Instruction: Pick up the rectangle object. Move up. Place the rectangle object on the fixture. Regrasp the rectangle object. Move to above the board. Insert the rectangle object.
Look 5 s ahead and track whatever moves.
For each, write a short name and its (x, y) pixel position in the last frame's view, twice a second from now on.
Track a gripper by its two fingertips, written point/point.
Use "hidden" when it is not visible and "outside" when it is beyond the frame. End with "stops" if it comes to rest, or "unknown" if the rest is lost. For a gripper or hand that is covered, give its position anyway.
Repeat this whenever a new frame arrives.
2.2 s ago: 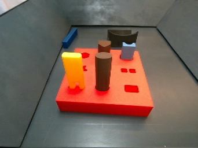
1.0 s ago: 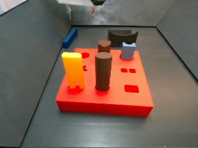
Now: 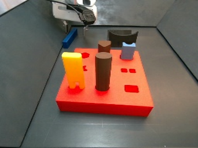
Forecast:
dark blue rectangular bar: (70, 38) (70, 38) (70, 37) (71, 37) (70, 35) (68, 27) (67, 16) (67, 7) (73, 9) (84, 17) (95, 20)
gripper: (84, 35)/(69, 33) (84, 35)/(69, 33) (80, 34)/(73, 33) (79, 34)/(72, 33) (79, 32)/(72, 31) (78, 23)/(70, 22) (77, 13)/(69, 13) (76, 1)/(67, 1) (81, 7)/(73, 7) (90, 14)/(82, 14) (100, 18)/(92, 18)

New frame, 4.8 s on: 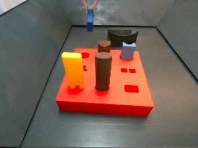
dark blue rectangular bar: (90, 20) (102, 16) (112, 2) (119, 0) (124, 0) (125, 8) (124, 23) (124, 29) (123, 31) stops
gripper: (96, 16)/(87, 16) (108, 13)/(99, 13) (115, 3)/(106, 3) (122, 2)/(113, 2) (128, 2)/(119, 2) (127, 15)/(118, 15) (125, 31)/(117, 31) (126, 36)/(118, 36) (132, 30)/(114, 30) (135, 16)/(116, 16) (141, 4)/(120, 2)

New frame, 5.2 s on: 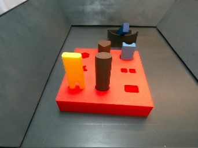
dark blue rectangular bar: (123, 31) (123, 31) (123, 31) (123, 31) (123, 31) (123, 31) (123, 31) (123, 31) (123, 31) (124, 24) (125, 14)
gripper: outside outside outside outside outside outside outside (138, 13)/(117, 13) (136, 27)/(116, 27) (130, 28)/(121, 27) (131, 14)/(121, 13)

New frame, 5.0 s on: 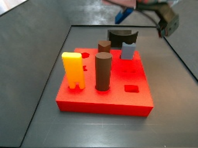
dark blue rectangular bar: (125, 14) hidden hidden hidden hidden hidden (97, 6) (110, 13) (122, 20) (129, 28) (132, 40)
gripper: (131, 14)/(121, 13) outside outside outside outside outside outside outside outside (141, 4)/(122, 1) (144, 32)/(129, 26)

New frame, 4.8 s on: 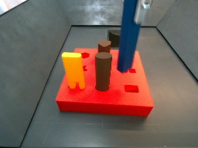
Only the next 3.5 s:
dark blue rectangular bar: (130, 35) (135, 48) (136, 45) (136, 50) (141, 59) (143, 64) (143, 66) (143, 68)
gripper: (141, 22)/(126, 17) (146, 41)/(132, 34) (147, 40)/(136, 31) (142, 48)/(137, 38) (150, 61)/(145, 50) (140, 61)/(137, 49) (147, 60)/(143, 49) (151, 69)/(146, 59)

